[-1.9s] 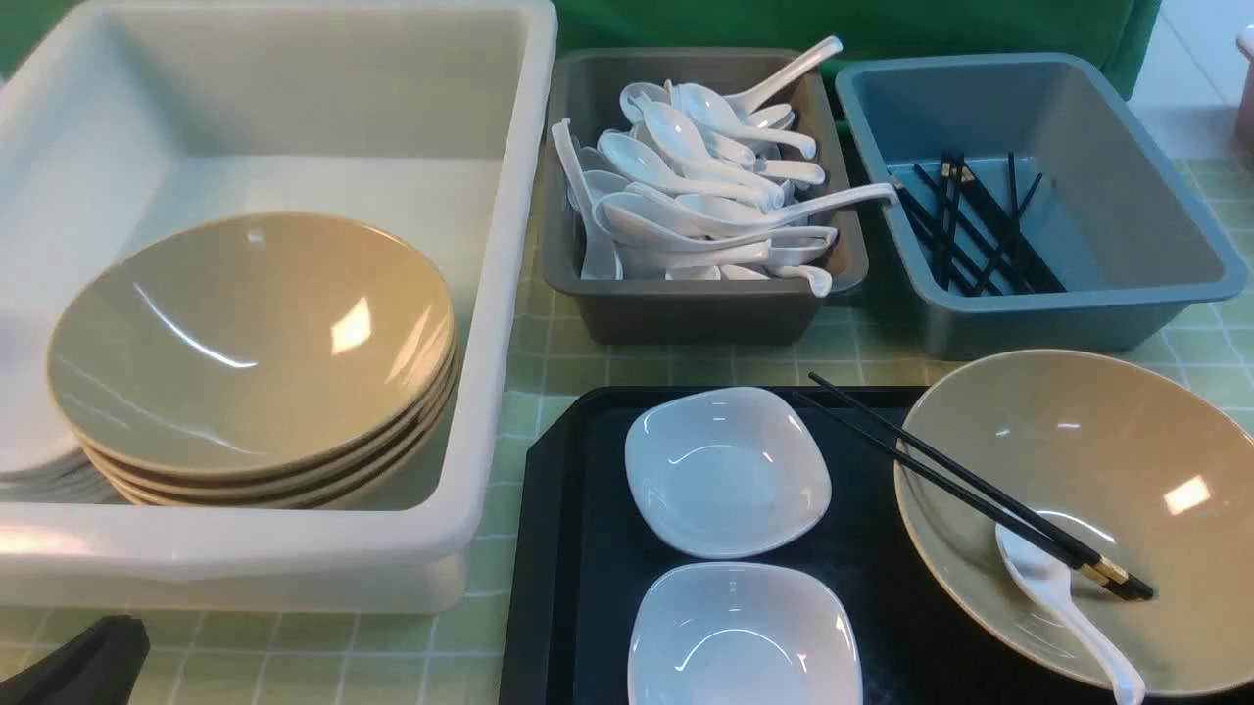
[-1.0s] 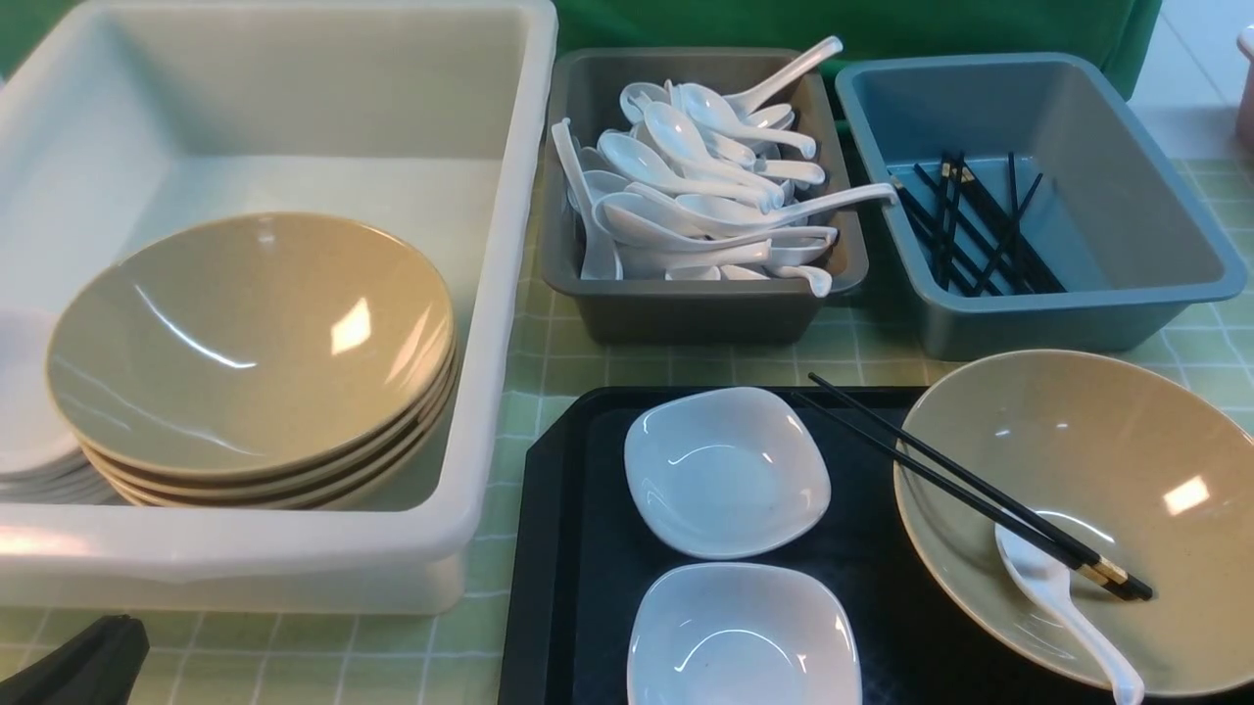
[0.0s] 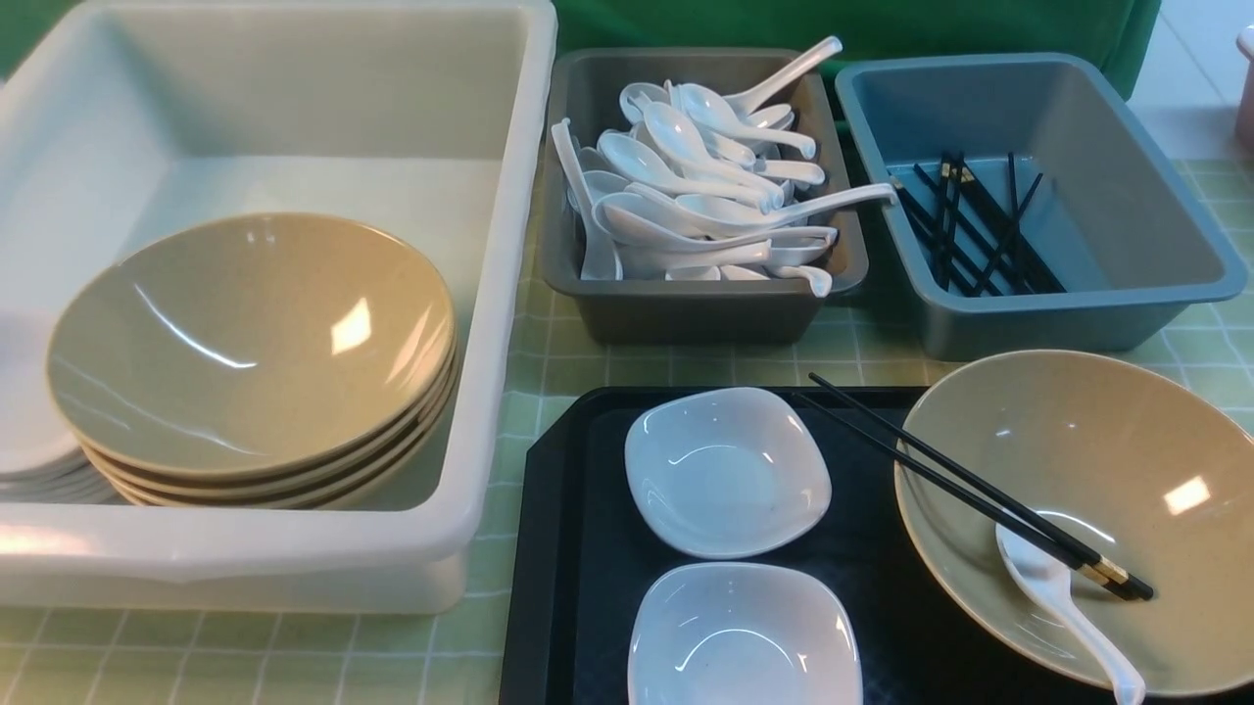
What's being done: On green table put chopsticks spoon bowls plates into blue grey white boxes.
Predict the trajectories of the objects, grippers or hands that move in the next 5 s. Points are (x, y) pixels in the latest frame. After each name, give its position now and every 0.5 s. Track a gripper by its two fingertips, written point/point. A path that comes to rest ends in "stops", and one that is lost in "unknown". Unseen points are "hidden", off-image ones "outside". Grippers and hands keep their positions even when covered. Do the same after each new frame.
pair of black chopsticks: (978, 492) (978, 492) (978, 492) (979, 487) (1003, 383) (1042, 215) (1005, 159) (971, 189) (962, 221) stops
robot's left gripper: outside outside (475, 381)/(475, 381) (576, 370)/(577, 370) (574, 358)/(574, 358) (609, 328)/(609, 328) (701, 224)/(701, 224) (683, 251)/(683, 251) (673, 307)/(673, 307) (530, 224)/(530, 224) (605, 357)/(605, 358)
robot's right gripper: outside outside (1000, 437)/(1025, 401) (956, 488)/(981, 436) (963, 446)/(967, 438) (1015, 193)/(1023, 188) (995, 75)/(1002, 76) (979, 143)/(992, 145) (1023, 105)/(1072, 105) (1041, 352)/(1109, 334) (1021, 578)/(1090, 571)

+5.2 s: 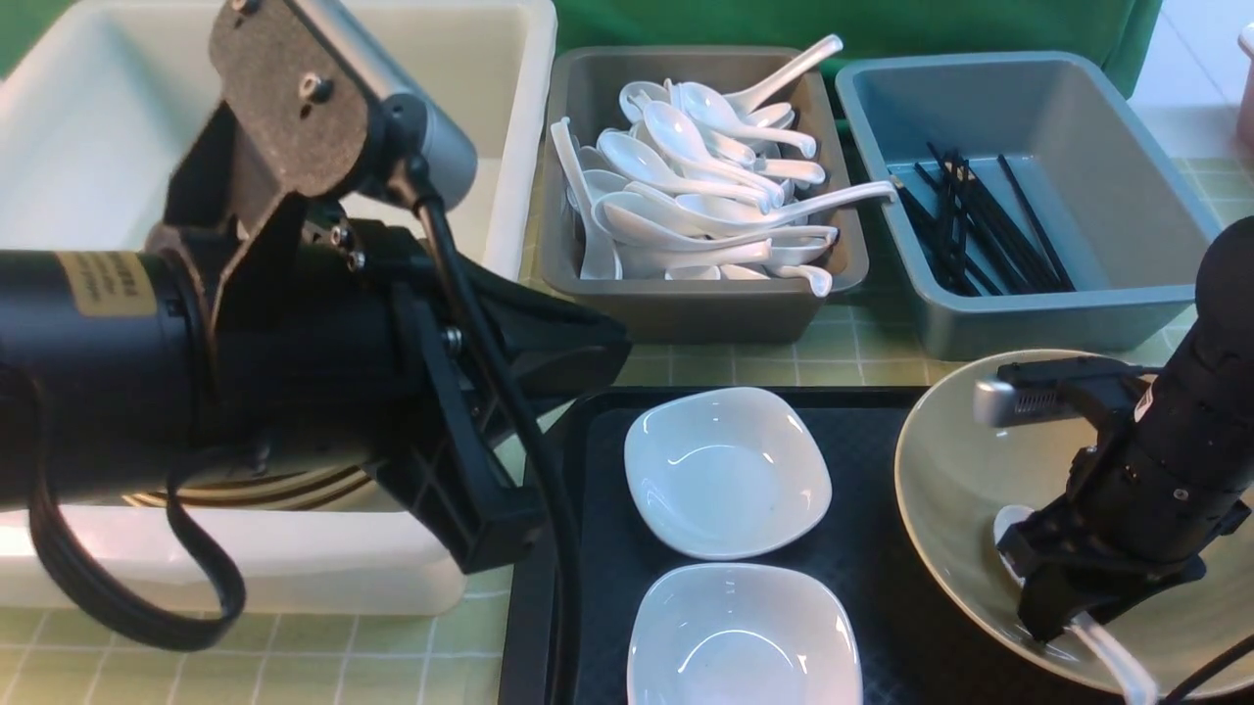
white soup spoon: (1068, 601) (981, 412) (842, 128) (726, 104) (703, 152) (701, 159) (701, 159) (701, 159) (701, 159) hidden (701, 159)
large tan bowl: (1101, 523) (1101, 523) (1101, 523) (1101, 523) (1101, 523) (1101, 523) (1101, 523) (1104, 536) (1006, 432) (790, 186) (342, 224)
robot's left gripper: (606, 345)/(606, 345) (607, 359)/(607, 359) (480, 268)/(480, 268) (488, 319)/(488, 319) (494, 362)/(494, 362) (595, 421)/(596, 421) (815, 421)/(874, 437) (880, 464)/(942, 476) (920, 459)/(922, 460) (625, 98)/(628, 97) (71, 277)/(73, 275)
robot's right gripper: (1027, 598)/(1079, 591) (1033, 439)/(1061, 434) (830, 100)/(851, 101) (711, 98)/(738, 97) (789, 3)/outside (1121, 125)/(1133, 117) outside outside outside (1167, 320)/(1172, 311) (842, 242)/(845, 235)

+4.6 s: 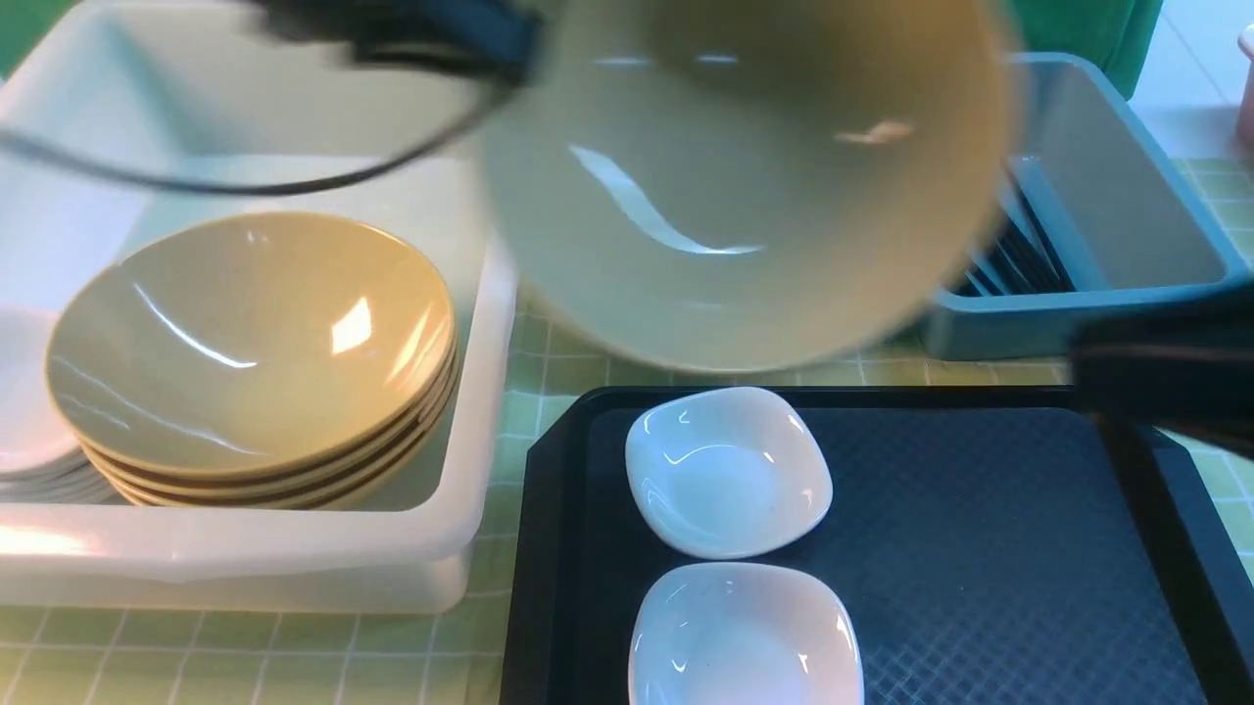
large tan bowl: (747, 137) (240, 246) (209, 299) (236, 324) stops
small white square dish: (727, 472) (727, 472) (727, 472) (727, 472) (727, 472) (727, 472) (727, 472) (727, 472) (727, 472) (730, 472) (782, 467)
robot's left gripper: (505, 72)/(508, 71) (0, 299)/(3, 296) (10, 347)/(13, 345) (8, 416)/(70, 383) (22, 277)/(149, 243) (585, 369)/(672, 364) (630, 402)/(707, 402) (649, 427)/(729, 435) (619, 415)/(692, 425) (644, 465)/(706, 469) (712, 471)/(721, 471)
robot's right gripper: (1093, 287)/(1098, 279) (793, 272)/(795, 264) (763, 305)/(766, 298) (770, 316)/(773, 308) (809, 359)/(815, 348) (812, 375)/(819, 361) (829, 378)/(836, 361) (830, 390)/(838, 371) (839, 430)/(845, 407) (839, 435)/(846, 409) (842, 449)/(850, 421)

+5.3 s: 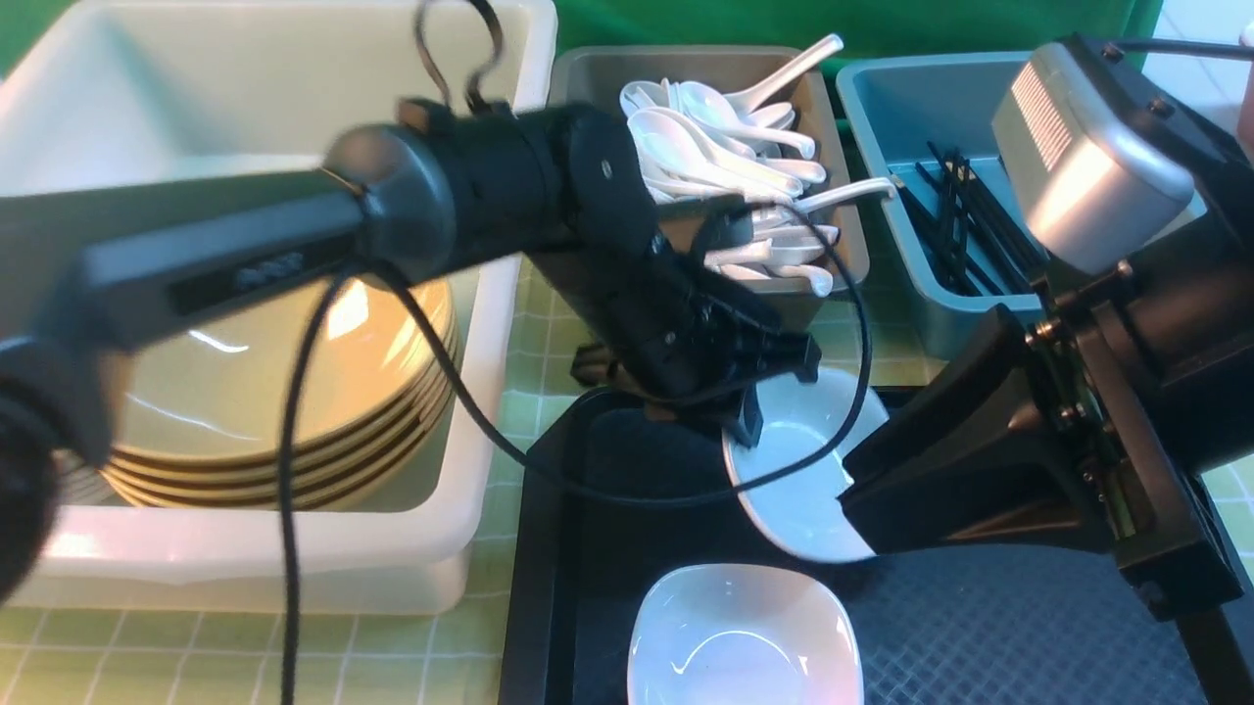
small white square dish: (817, 464) (683, 316) hidden hidden hidden (0, 372) (0, 372) (0, 372) hidden hidden (0, 372)
small white square dish: (745, 660) (745, 660) (745, 660) (745, 660) (745, 660) (745, 660) (745, 660) (745, 660) (754, 661) (671, 556) (361, 240)
robot's left gripper: (745, 438)/(747, 438) (647, 304)/(650, 304) (75, 228)/(77, 226) outside outside outside (163, 231)/(260, 202) (671, 511)/(753, 550) (680, 575)/(736, 627) (717, 575)/(719, 576) (305, 207)/(308, 207)
robot's right gripper: (845, 451)/(852, 421) (877, 281)/(879, 276) (827, 155)/(829, 152) (733, 241)/(735, 237) (731, 247)/(734, 241) (730, 249)/(734, 241) (762, 265)/(766, 257) (1110, 285)/(1115, 271) (1167, 392)/(1170, 372) (1166, 385)/(1172, 360) (993, 184)/(996, 163)

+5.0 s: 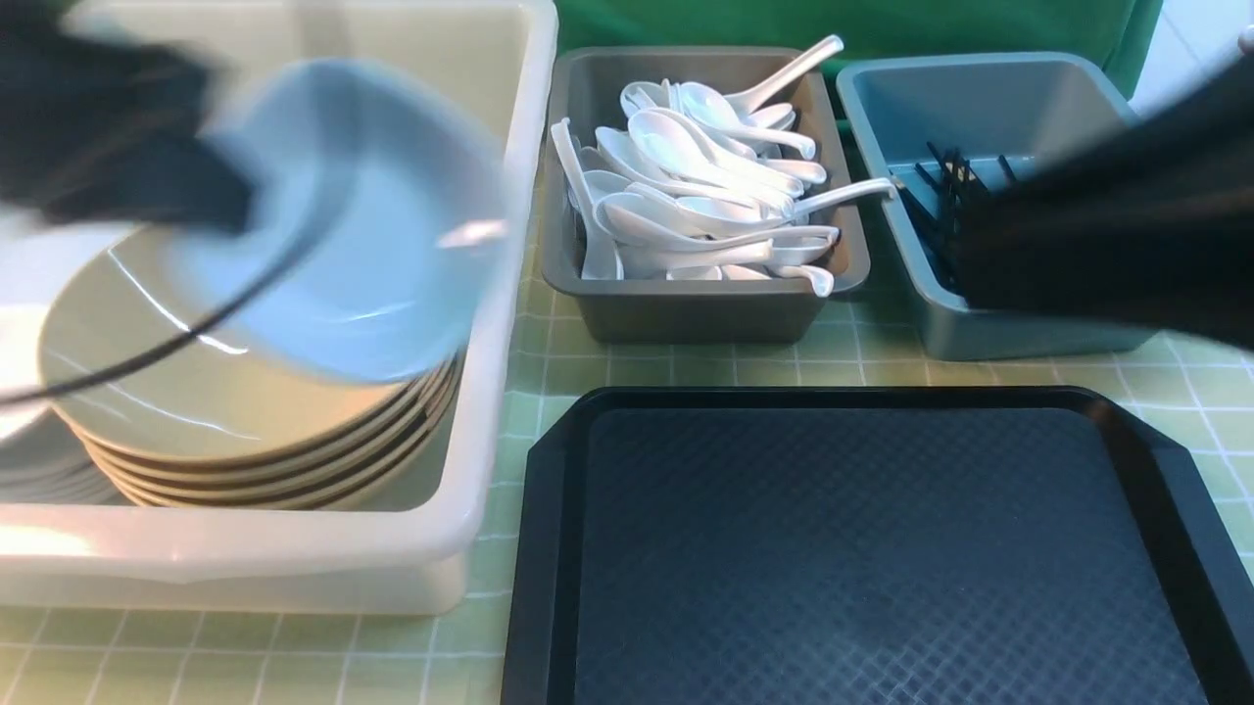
small white square dish: (341, 219) (53, 242) (0, 343) (3, 370) stops
robot's left gripper: (253, 216)/(256, 216) outside outside outside outside outside outside outside outside (322, 207)/(322, 207) (149, 487)/(150, 487)
robot's right gripper: (968, 166)/(971, 145) (671, 319)/(672, 311) (680, 316)/(680, 311) (679, 301)/(680, 296) (678, 304)/(679, 297) (682, 322)/(683, 312) (689, 327)/(690, 315) (694, 313)/(695, 302) (778, 105)/(783, 98) (1166, 1)/outside outside

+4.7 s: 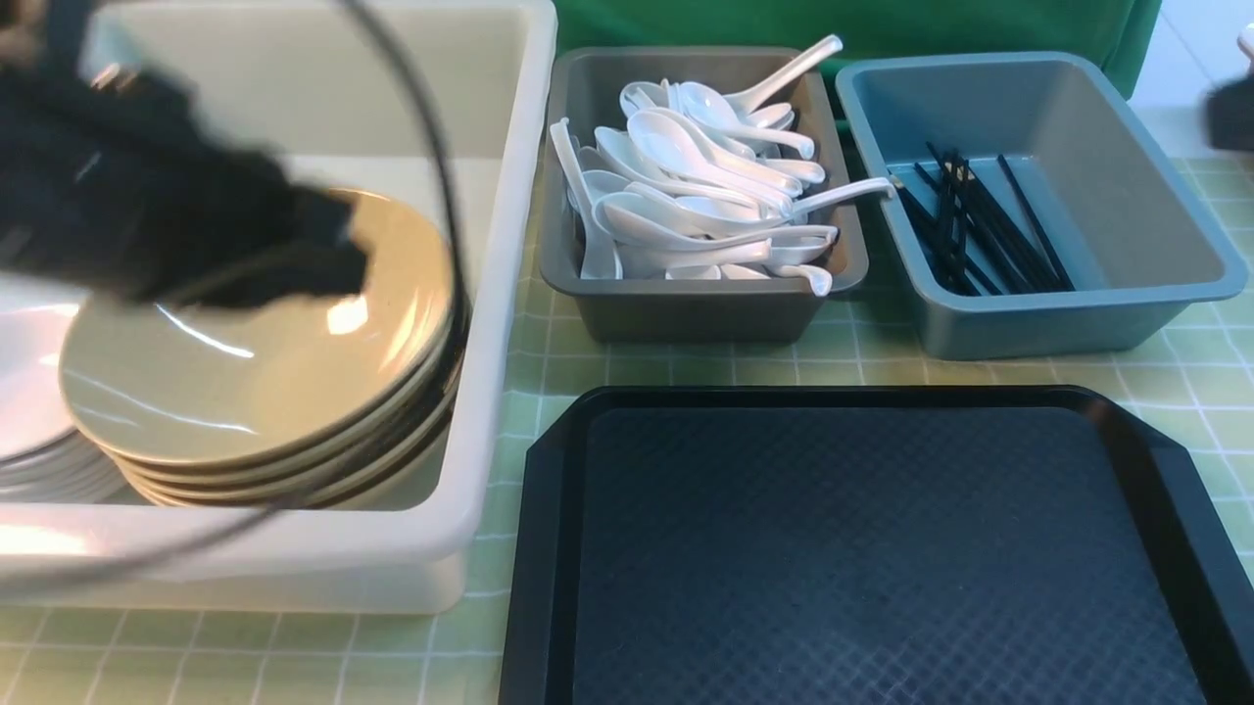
robot's left gripper: (343, 269)/(343, 269) (79, 684)/(79, 684) outside (14, 650)/(14, 650) (124, 645)/(125, 645) stops
robot's right gripper: (1245, 70)/outside outside outside outside outside outside outside outside outside outside outside

